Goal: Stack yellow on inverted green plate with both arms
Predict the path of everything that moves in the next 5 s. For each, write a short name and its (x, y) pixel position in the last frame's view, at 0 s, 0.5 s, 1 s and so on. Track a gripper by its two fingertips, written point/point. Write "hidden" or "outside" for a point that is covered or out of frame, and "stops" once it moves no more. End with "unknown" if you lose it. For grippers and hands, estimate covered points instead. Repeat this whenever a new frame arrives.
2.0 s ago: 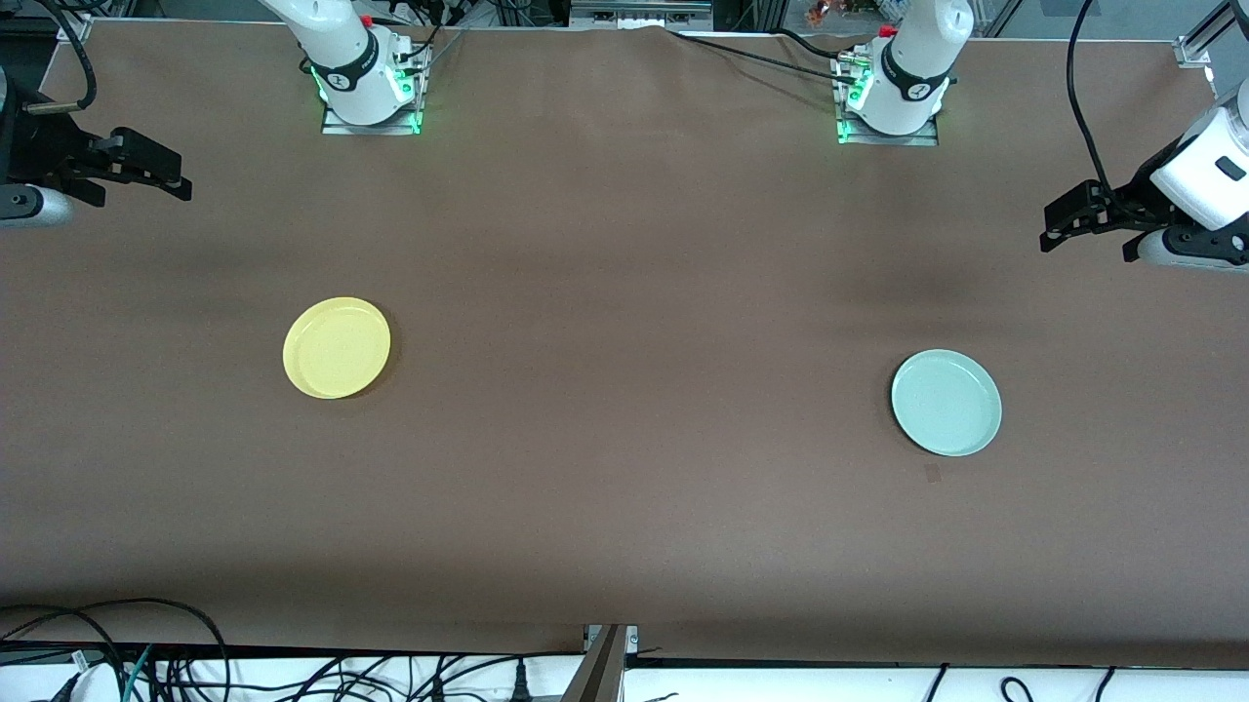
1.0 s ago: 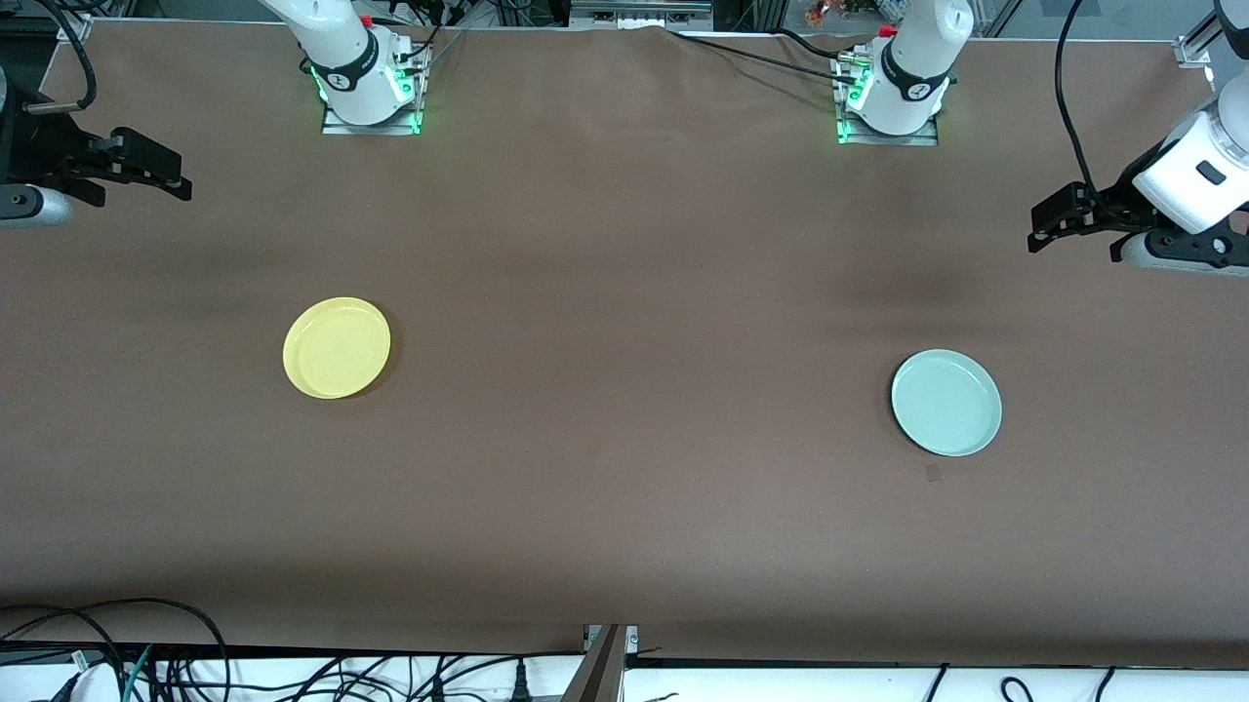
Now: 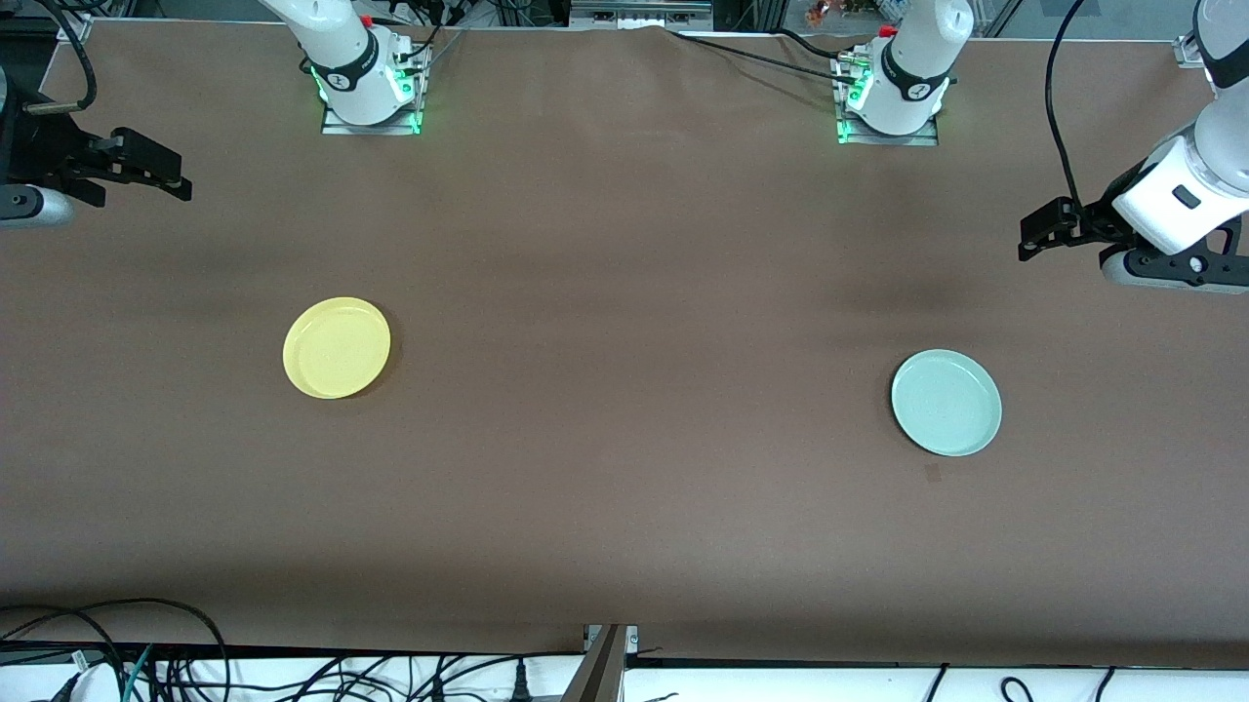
robot's left gripper: (1023, 254)/(1098, 261) (1019, 257)/(1093, 264) (1019, 258)/(1093, 264) (1017, 267)/(1090, 274) (1030, 269)/(1104, 274) (1023, 273)/(1095, 277) (976, 361)/(1037, 360) (967, 389)/(1019, 385) (964, 402)/(1015, 398) (972, 402)/(1018, 399) (982, 400)/(993, 400)

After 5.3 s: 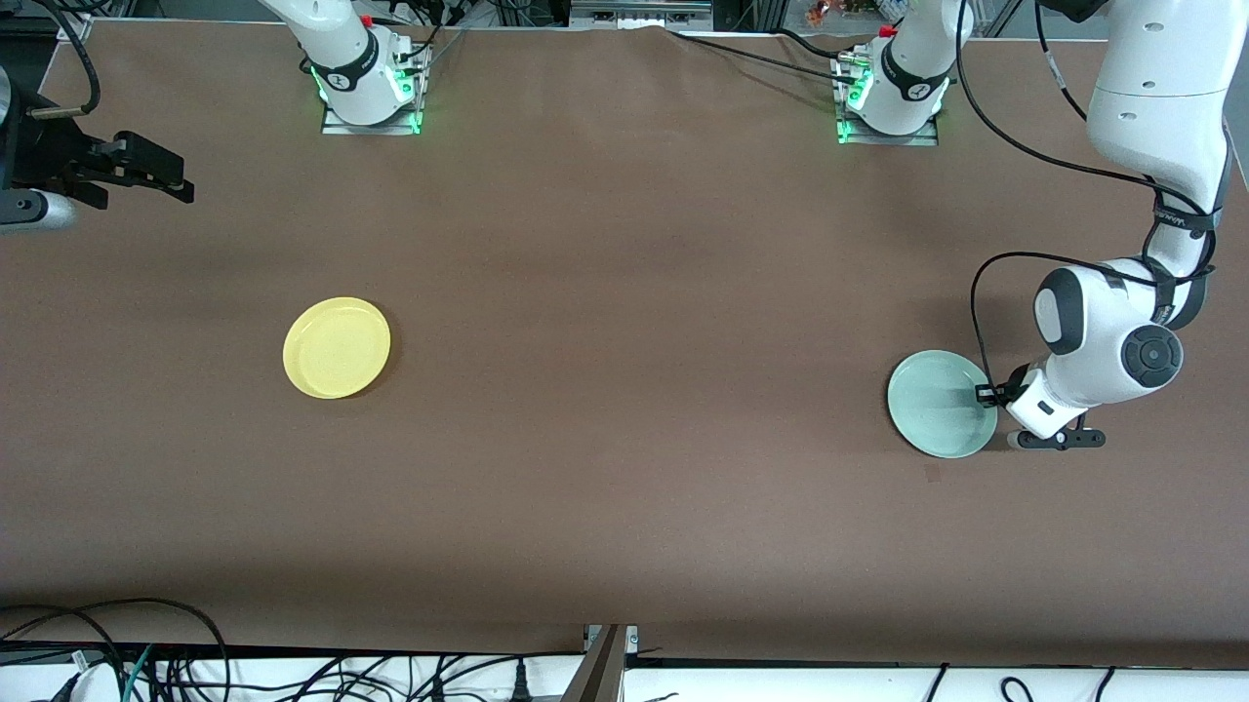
pale green plate: (943, 404) (910, 407) (854, 396) (781, 369) (716, 344) (666, 330) (623, 326) (607, 319) (602, 308) (591, 297) (574, 293)
robot's left gripper: (986, 402)/(989, 402) (967, 406)/(969, 406) (919, 400)/(921, 401) (820, 354)/(822, 354) (748, 326)/(750, 326) (684, 303)/(685, 302) (635, 299)/(635, 298) (618, 300)/(618, 298) (608, 281)/(613, 273) (582, 270)/(613, 256) (554, 267)/(596, 258)
robot's right gripper: (109, 201)/(187, 195) (128, 217)/(203, 211) (169, 255)/(239, 249) (307, 299)/(372, 290) (317, 324)/(378, 319) (257, 351)/(313, 349) (249, 356)/(300, 351) (244, 353)/(293, 350) (253, 348)/(294, 346) (276, 346)/(289, 345) (285, 347)/(286, 347)

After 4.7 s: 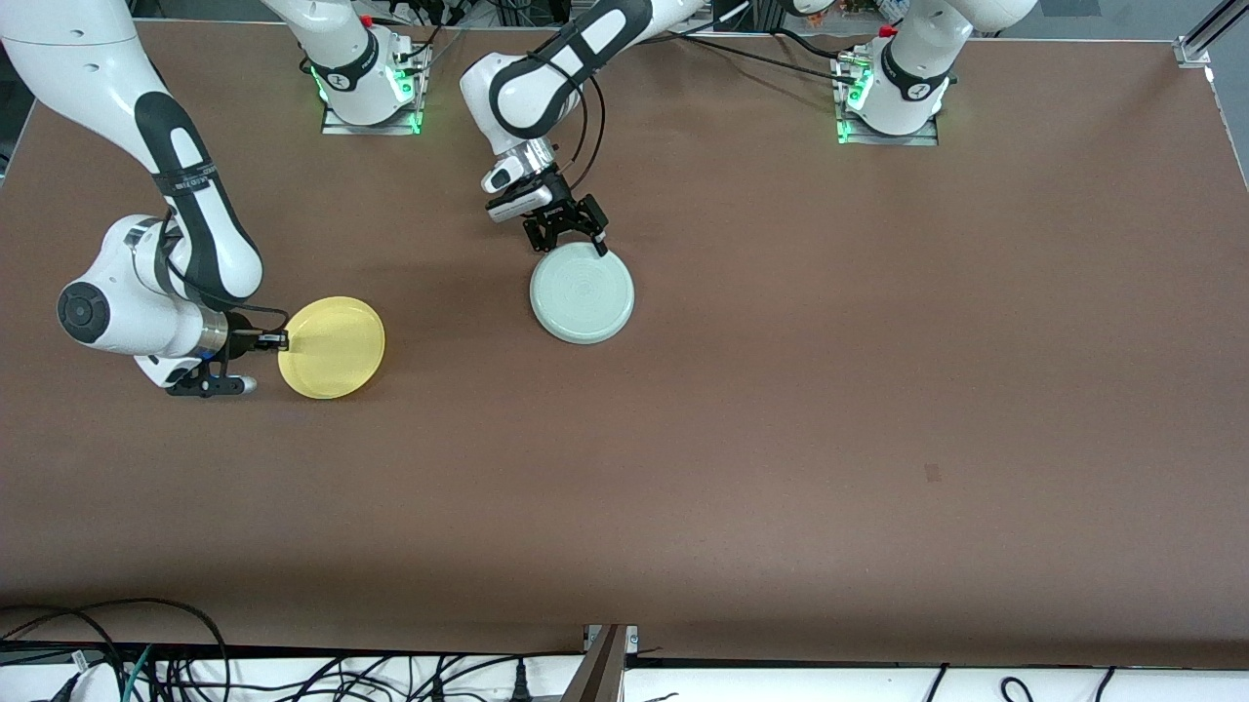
yellow plate: (330, 347) (334, 353) (347, 353) (366, 353) (389, 354) (412, 355) (437, 349) (496, 333) (505, 322) (514, 312) (518, 314)
pale green plate: (582, 293) (568, 293) (546, 294) (534, 302) (528, 316) (523, 330) stops
robot's left gripper: (566, 266)/(604, 254) (541, 269)/(585, 262) (504, 275)/(553, 273) (504, 260)/(550, 265) (525, 267)/(571, 279) (566, 266)/(617, 279) (698, 338)/(763, 350) (858, 345)/(931, 356) (958, 291)/(1039, 299) (990, 239)/(1074, 240) (1029, 247)/(1112, 242)
robot's right gripper: (282, 346)/(283, 346) (281, 349)/(282, 349) (283, 354)/(284, 354) (319, 351)/(320, 351) (332, 350)/(333, 350) (355, 349)/(356, 349) (381, 347)/(383, 347) (440, 338)/(441, 338) (451, 317)/(452, 317) (462, 314)/(463, 314) (465, 320)/(466, 319)

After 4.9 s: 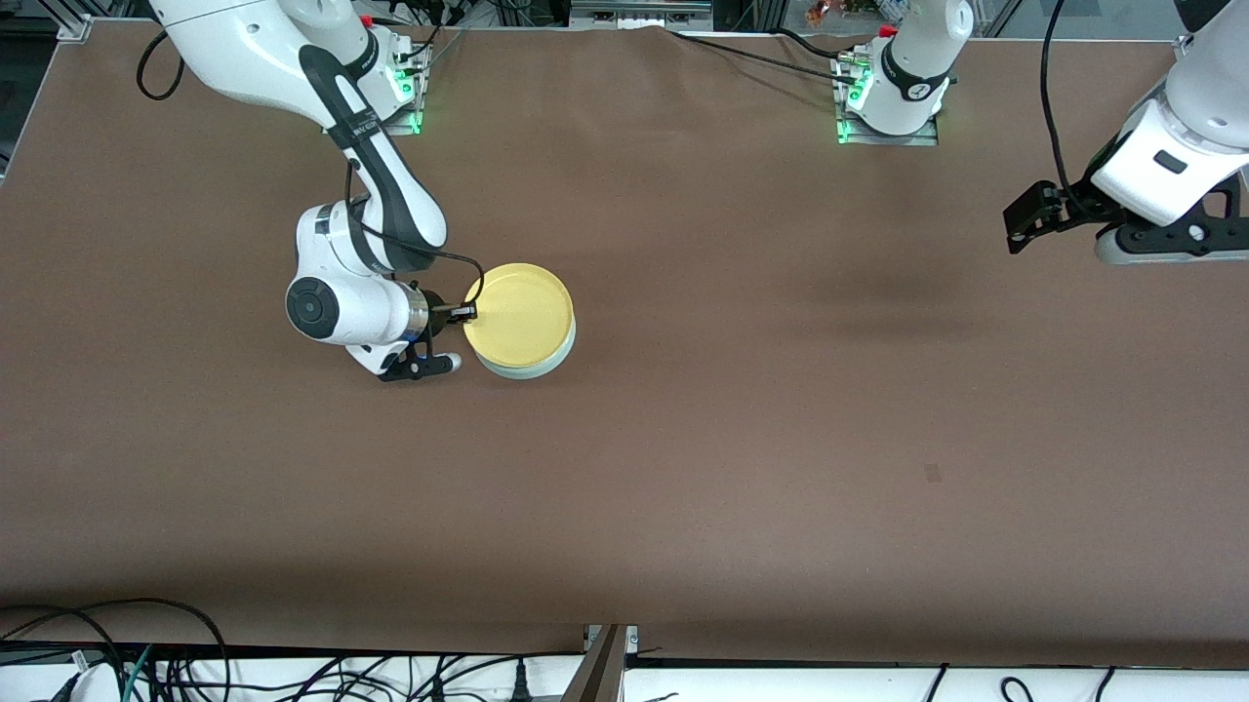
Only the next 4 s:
robot's left gripper: (1013, 246)/(1096, 243) (1081, 257)/(1159, 249) (1102, 257)/(1179, 247) (1113, 259)/(1191, 248) stops
robot's right gripper: (464, 318)/(465, 318) (465, 320)/(467, 320) (467, 320)/(468, 320) (469, 320)/(470, 320) (455, 328)/(479, 324) (369, 351)/(419, 341) (258, 339)/(314, 331) (106, 256)/(180, 246) (67, 210)/(145, 201)

